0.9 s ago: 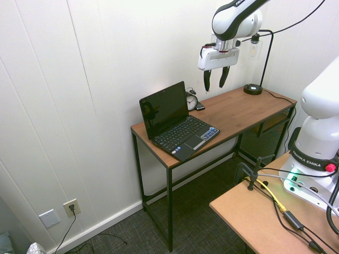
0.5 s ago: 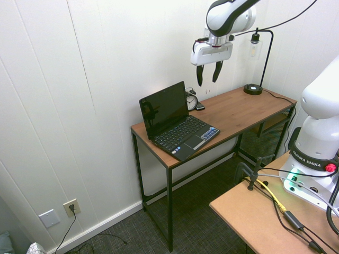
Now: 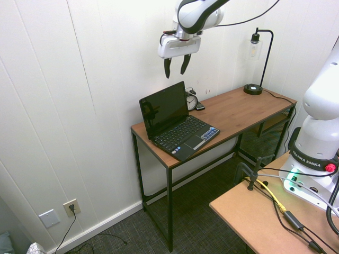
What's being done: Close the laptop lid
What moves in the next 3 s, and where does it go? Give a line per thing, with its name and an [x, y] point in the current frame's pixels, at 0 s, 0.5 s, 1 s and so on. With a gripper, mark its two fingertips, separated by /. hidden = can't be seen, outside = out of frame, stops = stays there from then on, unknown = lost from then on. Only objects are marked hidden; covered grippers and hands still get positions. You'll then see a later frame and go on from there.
black laptop: [176, 123] [176, 123] [176, 123] [176, 123] [178, 125] [180, 128] [183, 132]
robot gripper: [168, 78]/[182, 74] [147, 89]/[161, 85] [149, 92]/[158, 89] [152, 94]/[156, 93] [159, 98]/[160, 97] [168, 103]/[170, 103] [178, 109]/[179, 108]

